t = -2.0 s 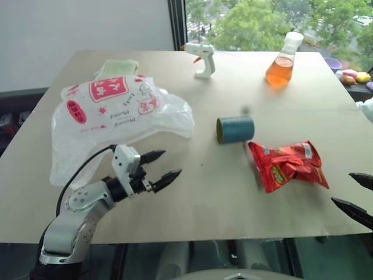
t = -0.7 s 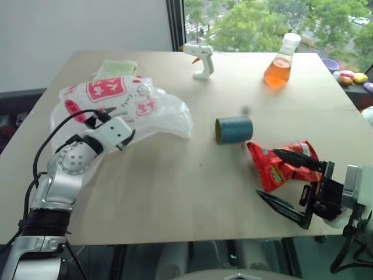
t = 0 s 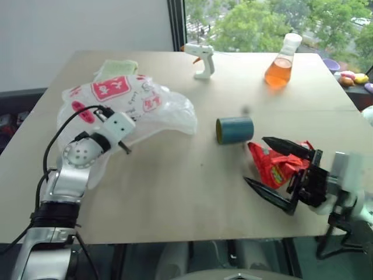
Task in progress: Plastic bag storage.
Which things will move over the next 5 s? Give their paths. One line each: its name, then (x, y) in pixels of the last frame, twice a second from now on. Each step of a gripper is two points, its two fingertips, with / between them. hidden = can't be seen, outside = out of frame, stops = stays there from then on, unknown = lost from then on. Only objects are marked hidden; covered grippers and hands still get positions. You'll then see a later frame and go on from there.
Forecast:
white plastic bag with red print: (117, 120) (137, 114) (143, 116) (153, 118) (162, 120) (165, 122) (170, 127) (171, 131) (166, 132) (170, 135) (170, 129)
red snack packet: (287, 166) (288, 167) (282, 160) (270, 156) (263, 177) (265, 185) (256, 177) (229, 162) (190, 134) (155, 131) (160, 123)
teal cylindrical cup: (235, 130) (235, 130) (235, 130) (235, 130) (235, 130) (235, 130) (235, 130) (235, 130) (235, 130) (228, 125) (225, 125)
left gripper: (123, 114)/(128, 119) (149, 98)/(152, 101) (159, 98)/(160, 100) (172, 98)/(173, 100) (177, 93)/(177, 96) (176, 99)/(177, 101) (182, 107)/(183, 109) (184, 111)/(184, 114) (177, 111)/(177, 114) (184, 114)/(184, 116) (170, 100)/(170, 102)
right gripper: (243, 177)/(262, 138) (254, 163)/(269, 133) (274, 163)/(281, 147) (286, 160)/(288, 157) (271, 160)/(273, 154) (267, 178)/(273, 158) (259, 186)/(272, 162) (247, 153)/(248, 149) (200, 126)/(202, 123) (156, 131)/(158, 127) (196, 131)/(203, 104)

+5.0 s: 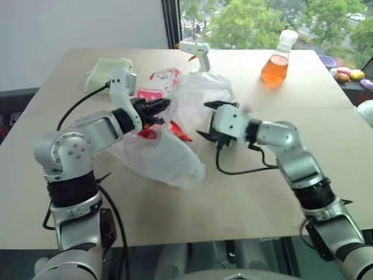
white plastic bag with red print: (170, 129) (171, 127) (175, 126) (175, 126) (172, 127) (171, 128) (176, 128) (180, 128) (198, 128) (204, 127) (210, 125)
red snack packet: (160, 123) (160, 122) (163, 121) (165, 121) (167, 122) (170, 123) (172, 123) (175, 122) (190, 123) (195, 122) (200, 121)
teal cylindrical cup: (225, 125) (231, 125) (247, 125) (242, 121) (211, 115) (184, 111) hidden hidden hidden hidden hidden
left gripper: (170, 100)/(170, 102) (172, 98)/(172, 100) (173, 98)/(174, 100) (177, 96)/(177, 98) (182, 91)/(182, 93) (186, 90)/(186, 92) (188, 93)/(188, 95) (190, 96)/(190, 98) (197, 101)/(198, 104) (218, 145)/(219, 148) (240, 189)/(240, 191)
right gripper: (196, 131)/(203, 104) (208, 115)/(225, 93) (227, 123)/(246, 104) (226, 123)/(237, 112) (199, 117)/(207, 108) (177, 113)/(181, 106) (206, 102)/(210, 97) (236, 90)/(238, 87) (267, 90)/(269, 87) (267, 103)/(269, 100) (266, 116)/(268, 113)

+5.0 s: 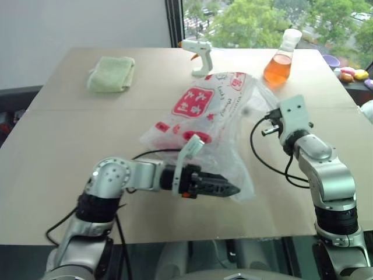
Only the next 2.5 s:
white plastic bag with red print: (210, 125) (210, 120) (202, 114) (199, 114) (216, 54) (230, 51)
red snack packet: (200, 121) (204, 119) (196, 114) (192, 115) (212, 70) (222, 75)
teal cylindrical cup: hidden hidden (217, 106) (213, 105) (256, 76) (266, 75)
left gripper: (240, 189)/(240, 191) (247, 155)/(247, 156) (230, 140)/(230, 142) (212, 118)/(213, 120) outside (146, 10)/(147, 13)
right gripper: (266, 116)/(268, 113) (263, 114)/(266, 112) (261, 112)/(263, 109) (269, 105)/(271, 102) outside (337, 13)/(339, 10)

